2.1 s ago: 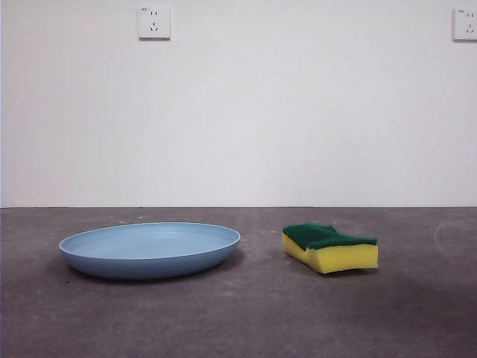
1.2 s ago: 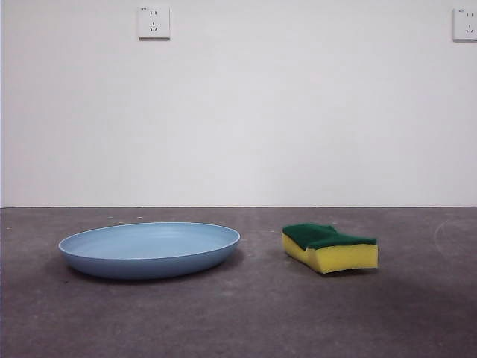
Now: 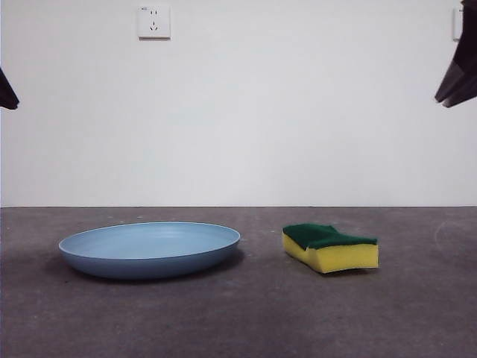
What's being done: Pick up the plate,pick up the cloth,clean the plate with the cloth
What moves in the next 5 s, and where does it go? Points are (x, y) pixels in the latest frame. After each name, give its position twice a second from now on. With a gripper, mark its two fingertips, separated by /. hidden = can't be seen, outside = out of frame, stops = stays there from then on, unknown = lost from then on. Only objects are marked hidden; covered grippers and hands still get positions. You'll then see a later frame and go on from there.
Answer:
blue plate: (150, 250) (150, 250) (150, 250) (151, 248) (141, 186) (121, 85) (132, 110) (166, 201) (234, 190) (234, 192) (242, 186)
yellow and green sponge: (330, 248) (330, 248) (330, 248) (330, 248) (330, 248) (330, 250) (321, 218) (295, 126) (203, 178) (315, 193) (267, 175)
left gripper: (18, 103)/(15, 107) (60, 144)/(28, 157) (97, 206)/(54, 221) (97, 239)/(68, 246) (79, 174)/(73, 173) (60, 70)/(54, 68) (70, 90)/(64, 89) (106, 171)/(100, 170) (165, 157)/(159, 157) (164, 162)/(158, 160) (173, 158)/(166, 156)
right gripper: (437, 99)/(445, 105) (419, 87)/(462, 115) (415, 85)/(465, 117) (408, 86)/(457, 118) (365, 126)/(409, 148) (317, 212)/(348, 214) (314, 216)/(333, 215) (296, 120)/(311, 121) (203, 169)/(219, 172) (312, 190)/(327, 185) (267, 170)/(282, 169)

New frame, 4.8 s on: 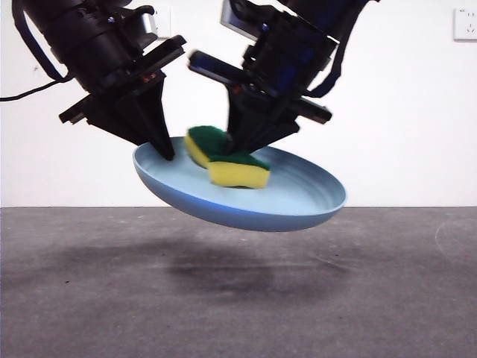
blue plate: (240, 184) (244, 190) (239, 198) (187, 242) (172, 252) stops
yellow and green sponge: (227, 159) (333, 201) (237, 149) (318, 79) (333, 75) (336, 216) (348, 235) (343, 249) (339, 251) stops
left gripper: (171, 158)/(165, 157) (176, 158)/(169, 156) (168, 169)/(161, 168) (131, 220)/(123, 218) (126, 205)/(88, 203) (141, 11)/(92, 30) (132, 4)/(82, 22) (129, 0)/(79, 16) outside (16, 16)/(13, 24) (24, 26)/(21, 34)
right gripper: (229, 154)/(244, 155) (329, 197)/(344, 192) (239, 146)/(253, 147) (318, 72)/(333, 73) (331, 67)/(347, 67) (332, 209)/(351, 207) (314, 228)/(370, 227) (320, 191)/(378, 194) outside (464, 13)/(468, 21) (461, 13)/(465, 20)

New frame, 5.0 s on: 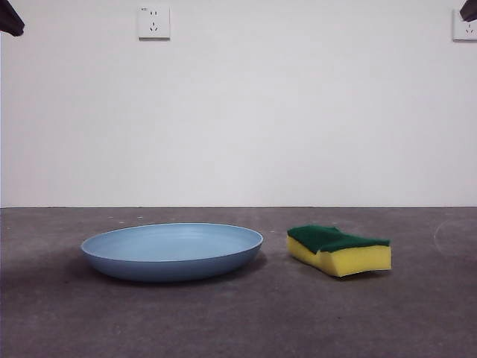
right gripper: (461, 13)/(465, 20) (461, 13)/(465, 20) (461, 13)/(465, 20) (461, 13)/(465, 20) (461, 13)/(465, 20) (461, 13)/(465, 20) (469, 4)/(473, 9) outside outside outside outside

